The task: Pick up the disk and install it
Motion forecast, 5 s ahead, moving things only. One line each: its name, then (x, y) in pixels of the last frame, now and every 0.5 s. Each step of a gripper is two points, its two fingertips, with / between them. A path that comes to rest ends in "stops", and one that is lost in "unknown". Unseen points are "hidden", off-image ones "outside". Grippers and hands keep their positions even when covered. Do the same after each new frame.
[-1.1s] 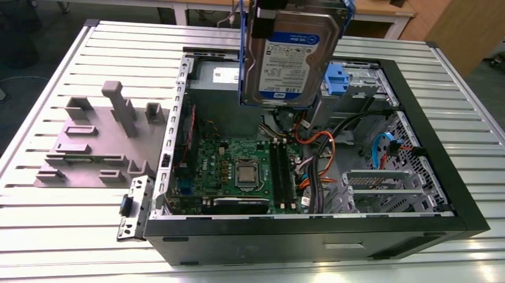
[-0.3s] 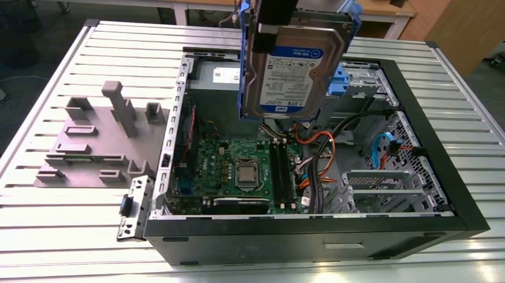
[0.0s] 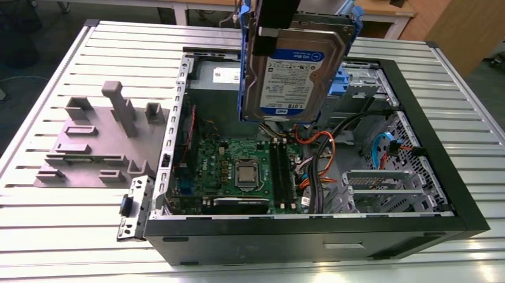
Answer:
hard drive in blue caddy: (292, 72) (292, 72) (292, 72) (294, 72) (299, 72) (304, 72) (304, 72) (306, 78) (310, 82) (314, 83) (319, 85)
gripper: (262, 37)/(263, 52) (262, 37)/(263, 52) (262, 37)/(263, 52) (263, 37)/(265, 52) (269, 38)/(271, 52) (274, 38)/(276, 53) (274, 38)/(276, 53) (275, 45)/(278, 61) (281, 51)/(283, 67) (289, 52)/(292, 68) (290, 52)/(293, 68)

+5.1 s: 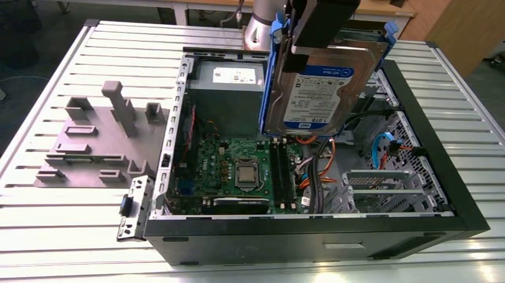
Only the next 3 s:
hard drive in blue caddy: (320, 85) (320, 86) (320, 87) (323, 89) (326, 90) (329, 91) (332, 93)
gripper: (290, 52)/(293, 68) (290, 52)/(293, 68) (290, 54)/(293, 70) (291, 57)/(294, 74) (295, 58)/(298, 75) (302, 59)/(306, 76) (303, 59)/(306, 76)

